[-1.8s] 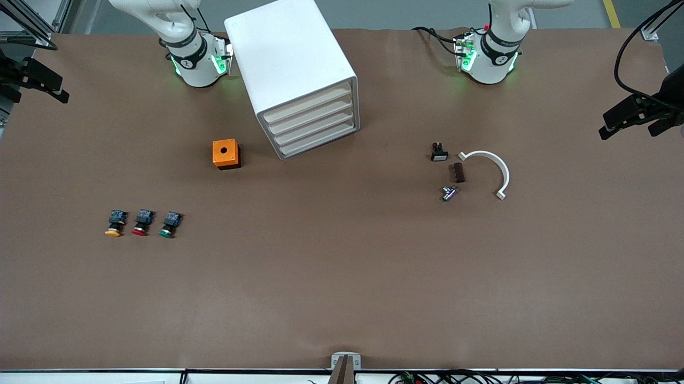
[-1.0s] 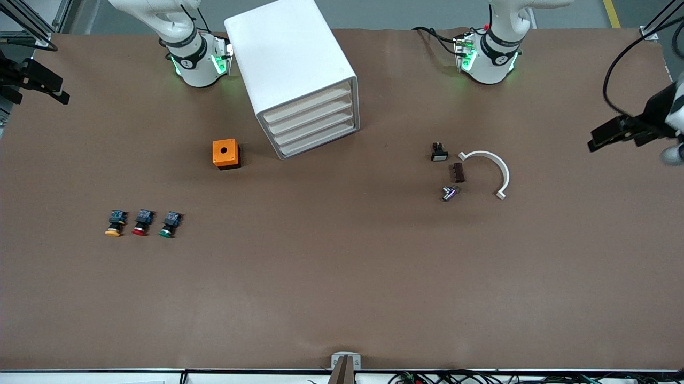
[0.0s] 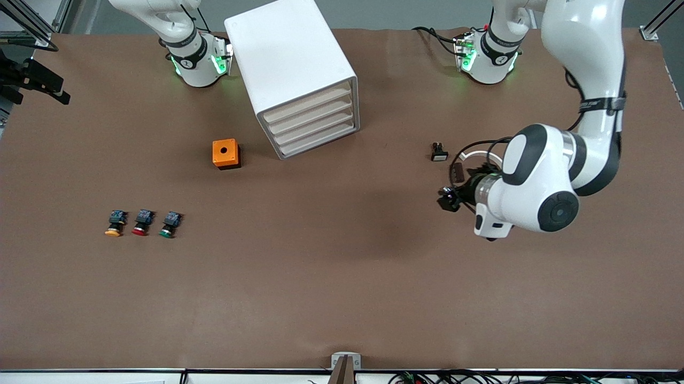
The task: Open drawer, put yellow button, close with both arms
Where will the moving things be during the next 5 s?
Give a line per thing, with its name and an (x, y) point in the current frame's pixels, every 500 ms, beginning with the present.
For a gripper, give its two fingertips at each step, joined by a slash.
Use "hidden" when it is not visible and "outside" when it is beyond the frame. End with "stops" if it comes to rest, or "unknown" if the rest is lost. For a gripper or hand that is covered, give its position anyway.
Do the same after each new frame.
white drawer: (294, 65) (294, 65) (294, 65) (294, 65) (294, 65) (294, 65) (294, 65) (294, 65) (300, 80) (309, 101) (315, 114)
robot's left gripper: (441, 194)/(467, 173) (398, 191)/(410, 161) (367, 165)/(371, 138) (351, 137)/(354, 122) (340, 124)/(342, 112) (329, 111)/(331, 99) (323, 99)/(324, 90) (322, 93)/(322, 91) (326, 100)/(326, 98) (339, 121)/(339, 119) (348, 135)/(348, 133)

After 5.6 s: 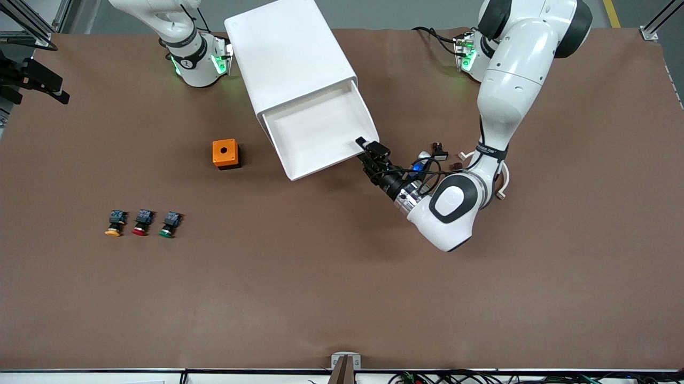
robot's left gripper: (356, 149)/(357, 139) (360, 166)/(370, 141) (384, 177)/(405, 150) (414, 199)/(439, 177) (429, 211)/(455, 191) (433, 229)/(459, 209) (430, 234)/(457, 214) (429, 238)/(456, 219) (433, 242)/(461, 224) stops
robot's right gripper: (22, 100)/(66, 100) (22, 100)/(66, 100) (22, 100)/(66, 100) (22, 100)/(66, 100) (23, 100)/(66, 100) (22, 100)/(66, 100) (22, 100)/(66, 100) (22, 100)/(66, 100) (22, 100)/(66, 100) (17, 101)/(61, 101) (31, 150)/(69, 154)

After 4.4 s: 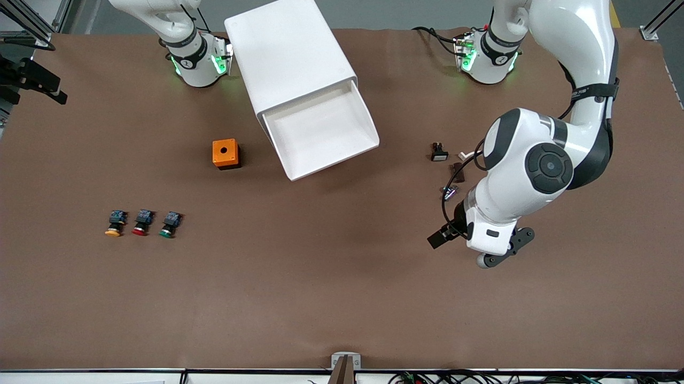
yellow button: (115, 223) (115, 223) (115, 223) (115, 223) (115, 223) (115, 223) (115, 223) (114, 222) (119, 209) (159, 179) (226, 146)
robot's right gripper: (20, 100)/(64, 100) (29, 135)/(68, 138) (16, 169)/(53, 173) (52, 194)/(84, 198) (85, 208)/(113, 211) (97, 215)/(125, 218) (104, 216)/(128, 218) (113, 216)/(125, 217) (109, 203)/(122, 205) (160, 163)/(173, 169) (241, 130)/(252, 139)

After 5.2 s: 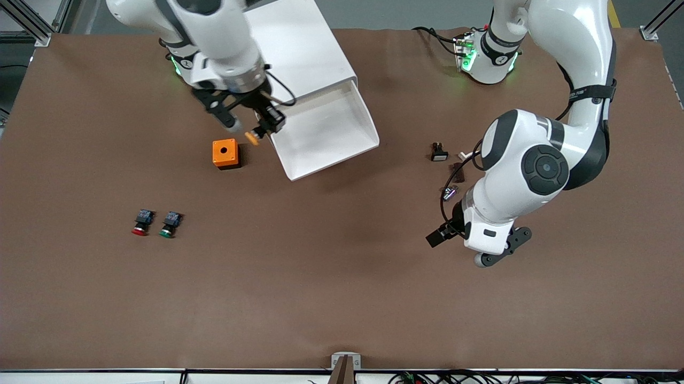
white drawer: (320, 127) (320, 127) (320, 127) (320, 127) (320, 127) (319, 125) (318, 123) (311, 108) (298, 75) (294, 66) (294, 65)
yellow button: (258, 132) (306, 121) (312, 124) (319, 127) (326, 130) (324, 129) (323, 127) (316, 113) hidden hidden hidden
robot's left gripper: (432, 241)/(460, 223) (431, 240)/(459, 223) (409, 229)/(438, 214) (382, 215)/(412, 203) (358, 199)/(388, 186) (338, 183)/(368, 171) (324, 171)/(353, 159) (311, 159)/(339, 145) (296, 140)/(323, 126) (291, 131)/(317, 117) (290, 130)/(316, 115)
robot's right gripper: (266, 120)/(276, 129) (313, 109)/(322, 119) (330, 117)/(338, 127) (330, 115)/(344, 131) (310, 109)/(339, 128) (210, 138)/(249, 148) (109, 151)/(151, 151) (63, 155)/(106, 155) (27, 146)/(70, 151) (13, 140)/(57, 144) outside/(33, 114)

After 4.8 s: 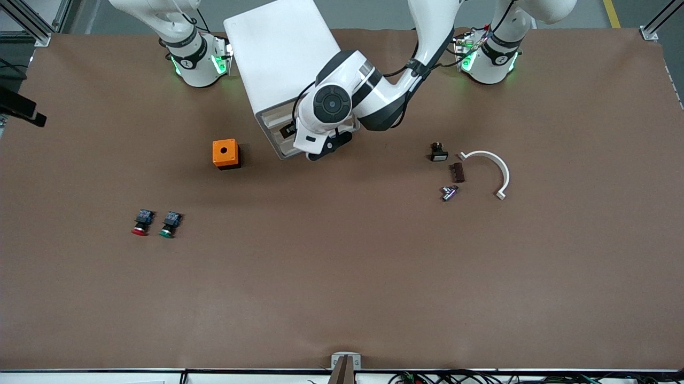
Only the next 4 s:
robot's left gripper: (290, 130)/(316, 115) (289, 129)/(314, 113) (288, 130)/(313, 114) (320, 173)/(345, 156) (387, 176)/(420, 162) (503, 141)/(540, 136) (582, 116)/(622, 113) (587, 124)/(630, 122) (596, 123)/(640, 120)
robot's right gripper: outside/(43, 123) (1, 110)/(45, 112) (14, 101)/(57, 103) (15, 102)/(58, 103) (15, 102)/(58, 103) (15, 100)/(58, 101) (14, 103)/(57, 103) stops

